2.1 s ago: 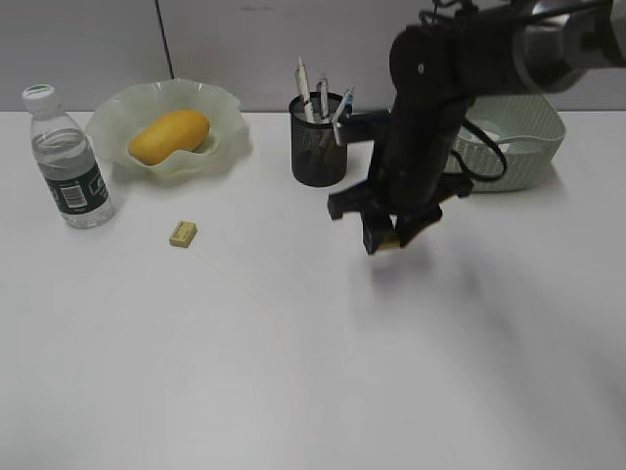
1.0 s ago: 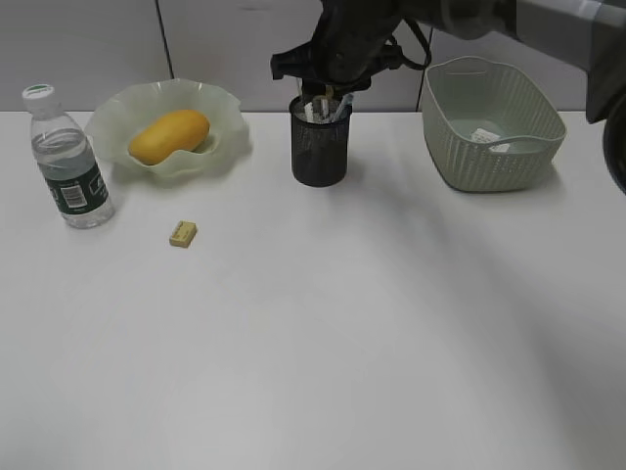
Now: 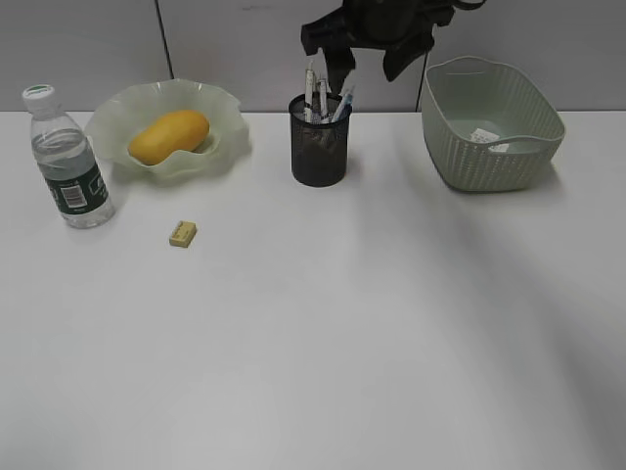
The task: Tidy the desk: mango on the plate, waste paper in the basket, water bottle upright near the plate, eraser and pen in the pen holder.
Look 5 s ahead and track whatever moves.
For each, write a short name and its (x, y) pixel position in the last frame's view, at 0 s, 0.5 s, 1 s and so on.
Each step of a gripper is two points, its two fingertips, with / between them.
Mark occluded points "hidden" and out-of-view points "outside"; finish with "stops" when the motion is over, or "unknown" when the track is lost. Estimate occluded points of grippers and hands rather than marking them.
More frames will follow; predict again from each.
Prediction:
robot's left gripper: outside outside outside outside outside (111, 191)/(160, 207) (157, 191)/(199, 203) (153, 211)/(191, 219) (166, 234)/(197, 240) (171, 241)/(186, 245) (191, 182)/(205, 184)
robot's right gripper: (337, 86)/(386, 75) (385, 92)/(437, 77) (548, 198)/(610, 169) outside outside stops

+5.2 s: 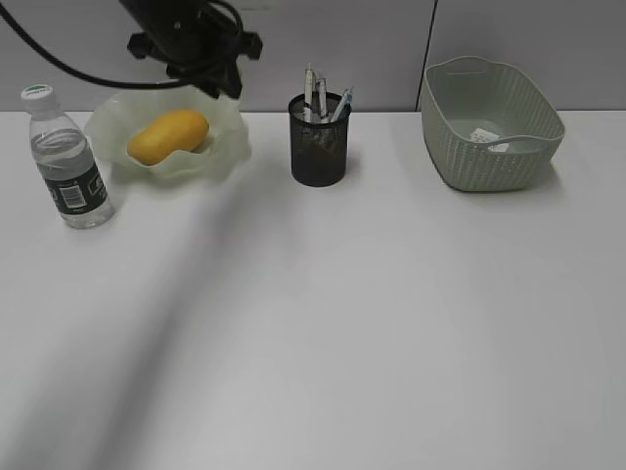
robot's left gripper: (219, 92)/(234, 92) (282, 50)/(296, 46) (306, 84)/(319, 81) (304, 88)/(329, 81) (299, 107)/(328, 101) (209, 93)/(242, 101) (155, 42)/(194, 50) outside/(40, 164) outside outside outside

